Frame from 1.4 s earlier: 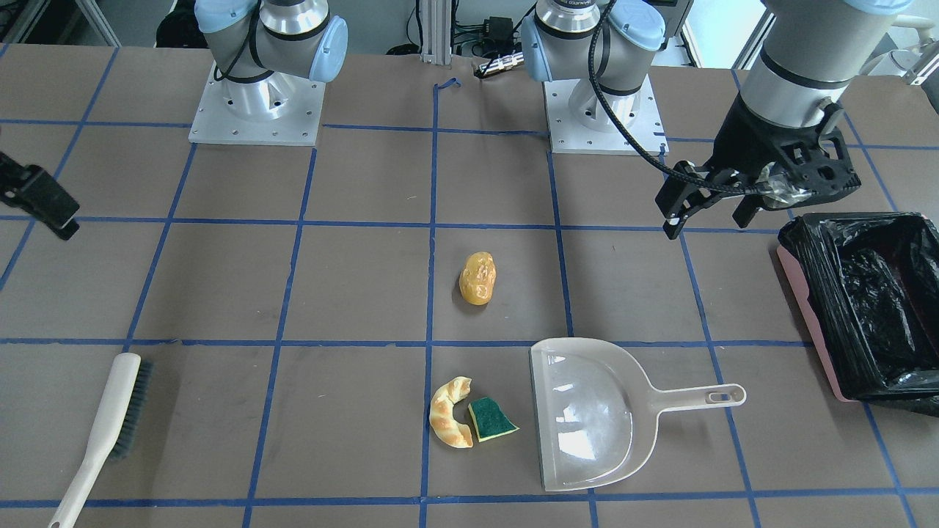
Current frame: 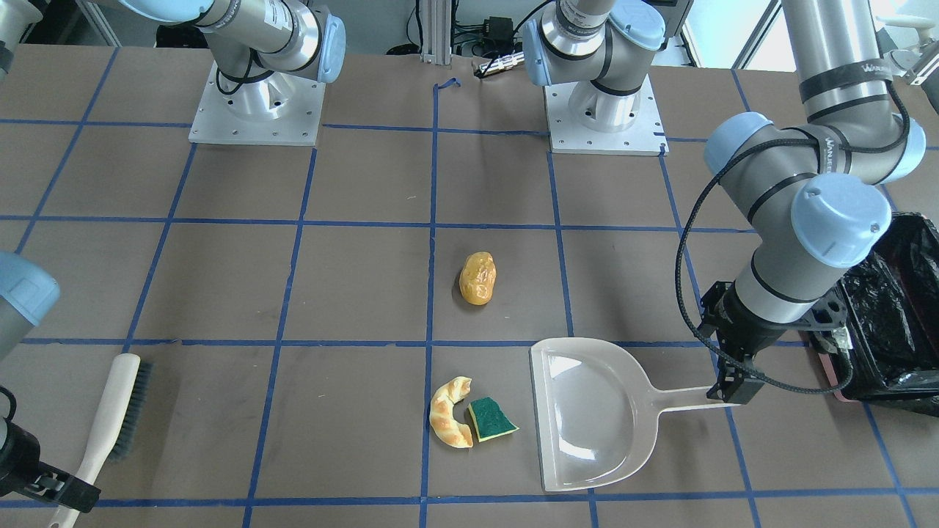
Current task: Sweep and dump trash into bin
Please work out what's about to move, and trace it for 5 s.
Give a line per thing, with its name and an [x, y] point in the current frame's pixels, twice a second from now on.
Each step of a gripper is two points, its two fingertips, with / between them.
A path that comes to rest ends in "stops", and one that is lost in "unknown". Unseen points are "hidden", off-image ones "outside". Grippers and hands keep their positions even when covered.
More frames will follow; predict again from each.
white hand brush: [110, 430] [110, 430] [110, 430] [110, 430] [146, 430] [184, 431] [240, 430] [314, 426] [377, 423] [435, 423] [482, 430]
white dustpan: [605, 411] [606, 413] [607, 415] [609, 418] [619, 416] [629, 415] [626, 414] [610, 415] stops
croissant: [449, 412] [449, 412] [449, 412] [449, 412] [449, 412] [449, 412] [449, 412] [451, 413] [457, 415] [476, 421] [519, 434]
green and yellow sponge: [491, 421] [491, 421] [491, 421] [491, 421] [491, 421] [491, 421] [491, 421] [492, 421] [493, 422] [509, 428] [549, 445]
robot's left gripper: [700, 338]/[713, 394] [695, 371]/[707, 427] [691, 385]/[704, 440] [699, 405]/[705, 426] [705, 404]/[711, 424] [723, 399]/[729, 420] [720, 400]/[726, 421] [702, 402]/[707, 422] stops
robot's right gripper: [89, 506]/[31, 485] [87, 501]/[29, 479] [95, 513]/[43, 495] [93, 513]/[59, 501] [89, 507]/[72, 502] [130, 512]/[112, 508] [214, 510]/[195, 508] [306, 492]/[287, 488] [375, 482]/[359, 476] [419, 477]/[403, 471] [456, 488]/[440, 481]

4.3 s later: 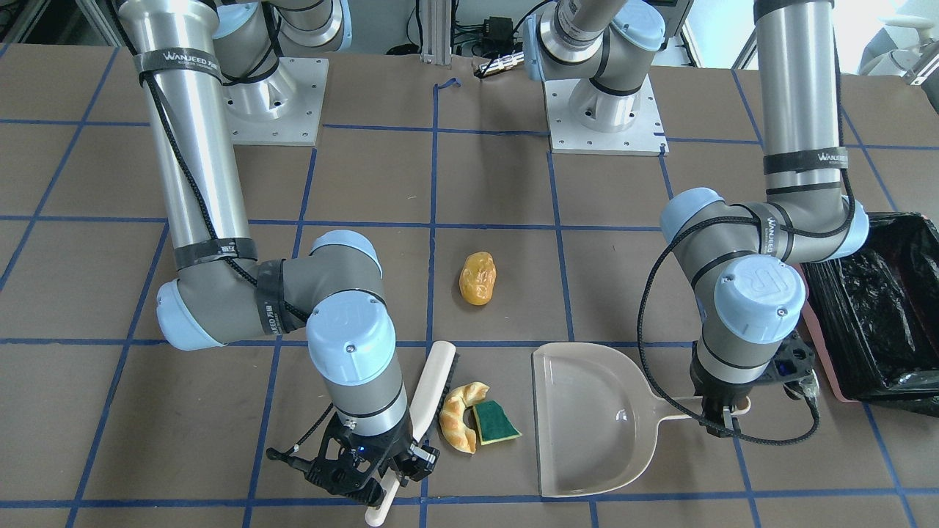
white hand brush: [418, 421] [465, 428] [510, 433] [492, 412] [475, 391] [437, 345] [382, 278] [376, 263] [389, 264] [411, 268] [438, 277]
white dustpan: [606, 417] [606, 417] [606, 416] [606, 415] [606, 414] [600, 389] [588, 342] [583, 306] [579, 295] [577, 299] [575, 302]
croissant: [461, 417] [504, 429] [547, 441] [561, 437] [575, 433] [575, 406] [563, 360] [559, 323] [554, 310] [553, 315] [552, 318]
green and yellow sponge: [494, 422] [535, 439] [574, 455] [583, 453] [593, 452] [591, 426] [578, 378] [572, 341] [567, 327] stops
robot's left gripper: [700, 402]/[705, 423] [700, 402]/[705, 423] [700, 402]/[706, 423] [700, 402]/[705, 423] [700, 402]/[706, 422] [693, 382]/[698, 402] [678, 333]/[681, 352] [671, 296]/[674, 314] [661, 283]/[664, 299] [660, 289]/[663, 305] [658, 291]/[662, 307]
robot's right gripper: [405, 479]/[388, 473] [442, 481]/[426, 474] [491, 490]/[475, 482] [544, 463]/[528, 454] [483, 460]/[467, 451] [397, 400]/[382, 390] [347, 322]/[335, 313] [347, 302]/[335, 293] [356, 305]/[344, 296] [385, 309]/[373, 301] [405, 314]/[394, 305]

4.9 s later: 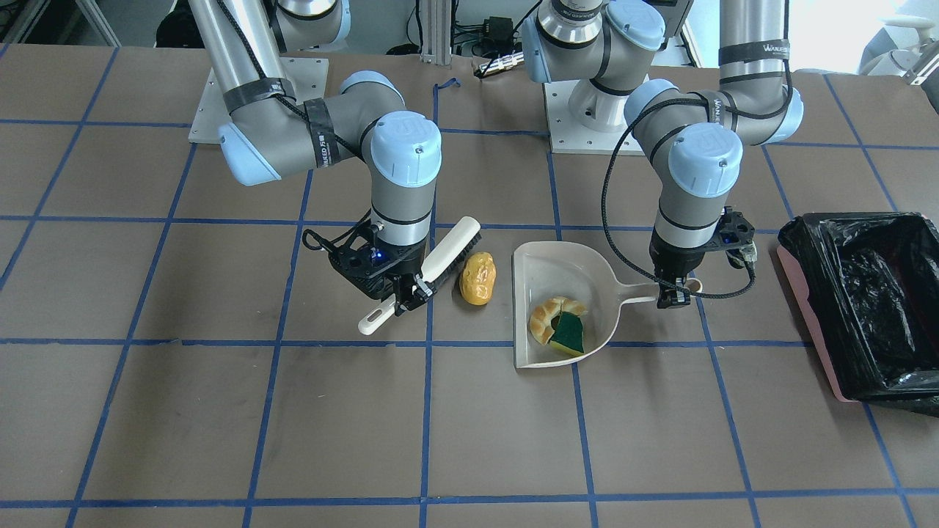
white hand brush: [428, 271] [468, 295] [508, 306] [539, 310] [532, 292] [496, 283] [376, 300] [256, 317] [156, 338] [145, 370] [134, 402]
white dustpan: [575, 302] [575, 302] [575, 303] [575, 304] [575, 306] [578, 309] [587, 312] [597, 314] [620, 311] [705, 281] [790, 250]
croissant: [552, 318] [552, 318] hidden hidden hidden [555, 312] [563, 315] [571, 318] [594, 315] [680, 283] [765, 251]
green and yellow sponge: [565, 334] [565, 334] [575, 327] [584, 320] [584, 322] [587, 324] [597, 329] [608, 333] [632, 331] [715, 297] [799, 263]
yellow potato: [477, 279] [506, 304] [531, 327] [550, 345] [550, 347] [553, 351] [566, 357] [578, 364] [605, 363] [695, 327] [785, 291]
robot's left gripper: [659, 291]/[662, 307] [658, 291]/[661, 307] [657, 292]/[661, 308] [657, 292]/[661, 308] [659, 294]/[663, 310] [658, 296]/[661, 312] [646, 300]/[650, 317] [655, 303]/[660, 321] [712, 310]/[720, 329] [808, 295]/[819, 314] [903, 257]/[914, 275]
robot's right gripper: [401, 311]/[390, 302] [436, 335]/[425, 325] [467, 353]/[457, 342] [513, 341]/[503, 331] [522, 322]/[512, 312] [482, 319]/[469, 309] [382, 340]/[368, 330] [225, 375]/[208, 368] [135, 404]/[117, 400] [105, 466]/[86, 465] [114, 504]/[95, 504]

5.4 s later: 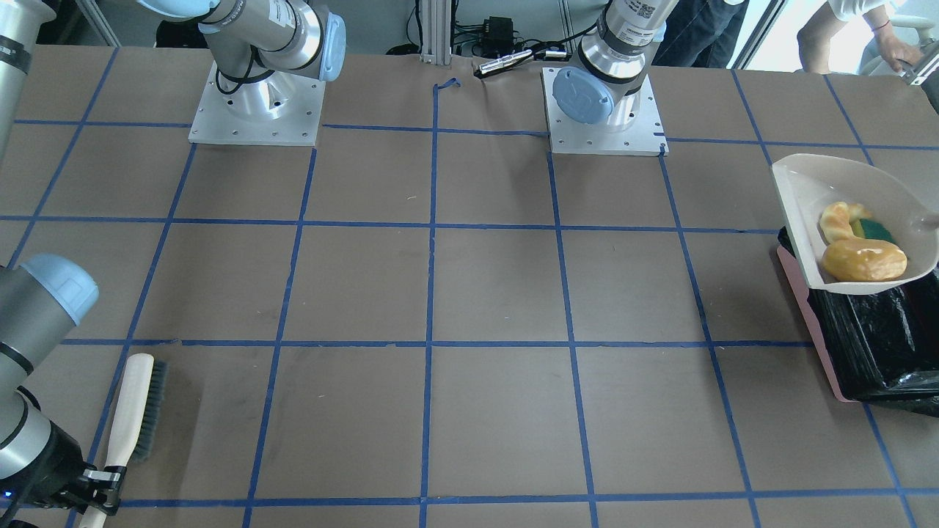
white dustpan: [866, 223] [893, 226] [921, 229] [928, 245] [929, 265] [930, 285] [929, 303] [933, 307] hidden hidden hidden
croissant: [841, 223] [874, 226] [906, 228] [921, 245] [930, 266] [933, 278] [919, 264] [866, 281] [851, 286] stops
green and yellow sponge: [873, 233] [901, 233] [928, 233] hidden hidden hidden hidden hidden hidden hidden [907, 340]
yellow potato: [864, 260] [892, 260] [919, 260] [927, 274] [928, 294] [929, 306] [930, 300] hidden hidden hidden hidden
robot's right gripper: [115, 510]/[95, 511] [115, 515]/[95, 516] [119, 510]/[78, 512] [91, 490]/[44, 490] [136, 436]/[92, 434] [220, 310]/[168, 309] [221, 250]/[162, 249] [219, 228]/[173, 227] [239, 219]/[160, 217] stops

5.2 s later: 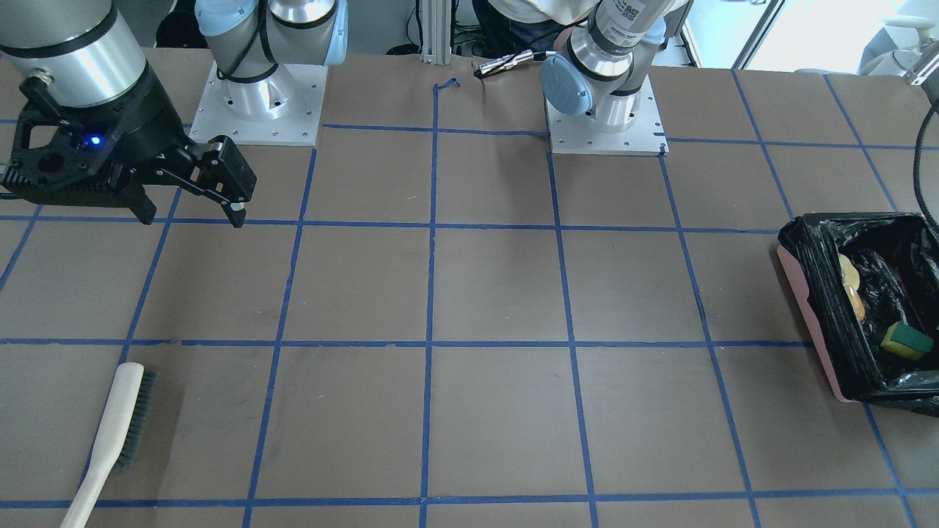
white dustpan: hidden hidden [858, 282] [777, 320] [697, 358] [661, 383] [636, 405] [618, 423] stops
robot's left gripper: outside outside outside [864, 336]/[870, 357] [798, 361]/[803, 382] [764, 388]/[770, 409] [724, 408]/[729, 429] [711, 418]/[716, 438] [712, 420]/[717, 440] [710, 418]/[715, 438] [716, 399]/[729, 449]

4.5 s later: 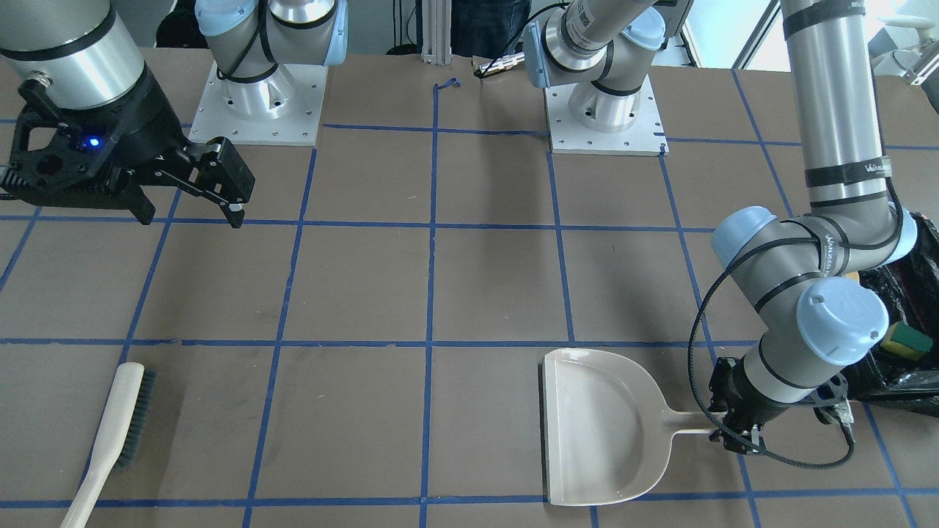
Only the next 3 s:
robot's left gripper: [710, 418]/[715, 439] [716, 400]/[729, 447] [738, 385]/[734, 442] [775, 356]/[725, 387] [762, 303]/[692, 308] [726, 252]/[656, 250] [696, 248]/[624, 243]

